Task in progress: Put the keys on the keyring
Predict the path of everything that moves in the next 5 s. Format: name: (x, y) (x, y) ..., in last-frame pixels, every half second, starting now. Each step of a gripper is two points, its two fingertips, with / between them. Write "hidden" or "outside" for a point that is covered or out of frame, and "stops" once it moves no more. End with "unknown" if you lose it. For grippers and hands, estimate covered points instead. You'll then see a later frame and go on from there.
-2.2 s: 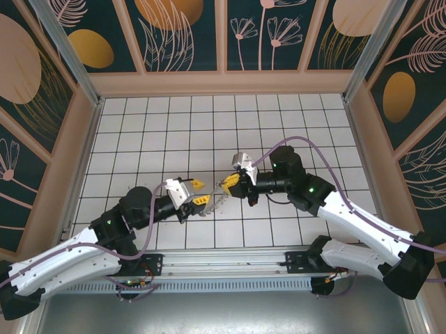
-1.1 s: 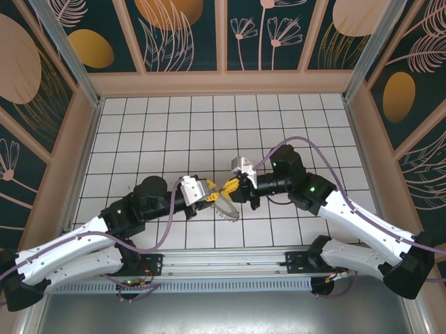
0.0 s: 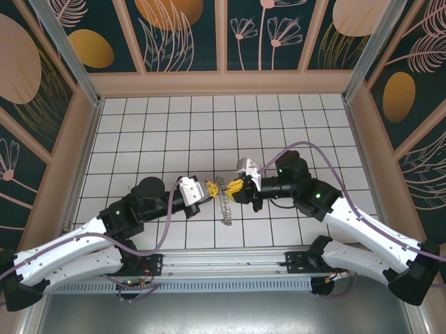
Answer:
metal ring disc with small keyrings: (223, 201) (216, 203) (215, 204) (214, 205) (209, 205) (208, 205) (207, 205) (207, 205) (210, 205) (211, 205) (217, 208)
key with black tag: (228, 193) (227, 194) (226, 195) (224, 198) (220, 200) (218, 201) (216, 202) (215, 202) (216, 202) (217, 200) (223, 196)
robot's right gripper: (226, 192)/(226, 192) (226, 195)/(226, 194) (226, 197)/(226, 197) (223, 200)/(223, 199) (219, 202)/(219, 201) (217, 204)/(217, 203) (214, 206)/(214, 205) (213, 206)/(213, 206) (214, 205)/(214, 204) (215, 203)/(215, 202) (220, 198)/(220, 197)

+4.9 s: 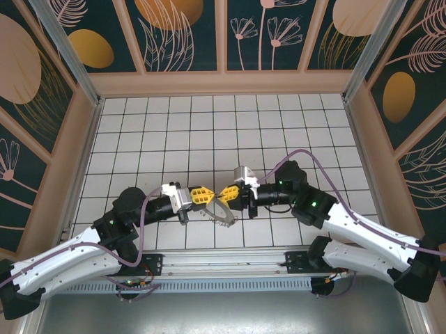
metal ring disc with small keyrings: (217, 209) (217, 207) (220, 201) (218, 200) (214, 206) (216, 209) (214, 208) (213, 208) (216, 207) (223, 205) (226, 203)
key with black tag: (222, 197) (224, 193) (224, 187) (223, 184) (221, 190) (221, 196) (221, 196) (222, 196) (222, 196) (223, 194) (225, 192)
robot's right gripper: (220, 199)/(220, 198) (223, 192)/(223, 191) (225, 185)/(226, 184) (224, 181)/(224, 181) (220, 189)/(220, 189) (216, 201)/(216, 200) (209, 201)/(209, 201) (219, 198)/(219, 197) (220, 196)/(220, 195) (222, 194)/(222, 193) (224, 192)/(224, 191)

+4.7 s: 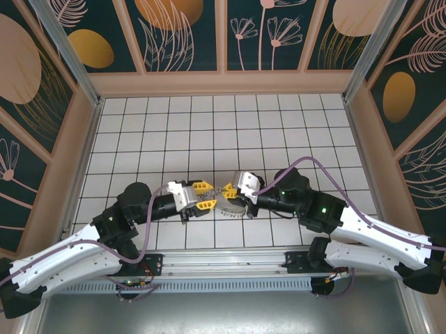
metal ring disc with small keyrings: (225, 203) (226, 203) (222, 203) (217, 202) (220, 206) (219, 207) (213, 207) (211, 209) (216, 209) stops
robot's left gripper: (214, 189)/(217, 200) (218, 188)/(220, 195) (216, 188)/(216, 188) (215, 190)/(215, 190) (214, 191)/(214, 191) (215, 192)/(215, 193) stops
robot's right gripper: (223, 192)/(223, 192) (224, 192)/(225, 191) (225, 191)/(225, 191) (226, 193)/(226, 192) (225, 195)/(225, 195) (222, 197)/(222, 196) (220, 198)/(220, 198) (218, 200)/(218, 200) (221, 202)/(222, 201) (223, 201)/(223, 201) (226, 195)/(226, 195)

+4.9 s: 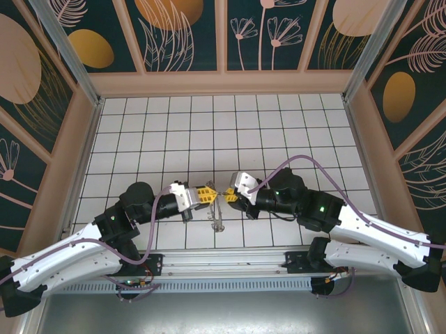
key with black tag: (225, 195) (225, 194) (225, 193) (226, 193) (219, 196) (219, 199) (219, 200) (219, 200) (220, 201) (221, 203) (222, 205)
robot's right gripper: (225, 197)/(226, 195) (225, 193)/(225, 193) (226, 193)/(226, 192) (226, 192)/(228, 187) (233, 196)/(236, 187) (225, 204)/(228, 195) (224, 202)/(227, 193) (221, 200)/(223, 194) (221, 196)/(222, 196) (227, 204)/(227, 203) (226, 205)/(226, 204)

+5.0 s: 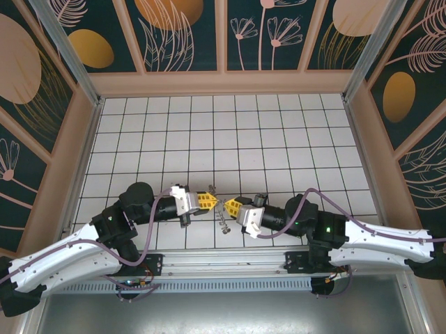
metal ring disc with small keyrings: (220, 209) (220, 209) (220, 213) (219, 210) (205, 233) (202, 239) (201, 239) (201, 239) (205, 234) (209, 220) (210, 213)
key with black tag: (222, 205) (221, 204) (221, 203) (221, 201) (193, 236) (186, 245) (185, 246) (183, 247) (189, 235) (194, 217) (196, 208)
robot's left gripper: (216, 200)/(216, 200) (218, 200)/(218, 200) (218, 199)/(218, 200) (217, 198)/(217, 198) (212, 189)/(212, 190) (202, 177)/(209, 185) (200, 206)/(217, 218) (199, 225)/(217, 232) (204, 223)/(223, 230) (214, 200)/(235, 206) (217, 174)/(239, 183)
robot's right gripper: (226, 205)/(226, 204) (224, 202)/(225, 201) (226, 198)/(226, 198) (228, 192)/(228, 192) (229, 176)/(230, 176) (241, 171)/(249, 162) (248, 183)/(263, 172) (255, 175)/(271, 166) (259, 170)/(277, 162) (267, 167)/(290, 159) (271, 167)/(295, 161)

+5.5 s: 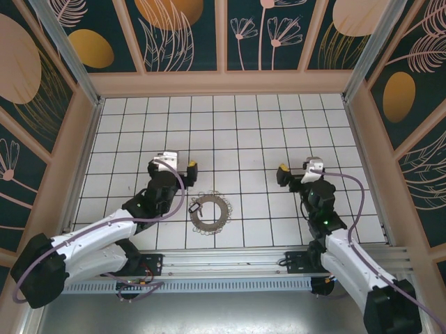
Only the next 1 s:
robot's left gripper: (164, 159)/(190, 161) (114, 158)/(139, 149) (113, 160)/(137, 152)
robot's right gripper: (283, 165)/(307, 163) (287, 161)/(312, 159) (298, 152)/(321, 153)

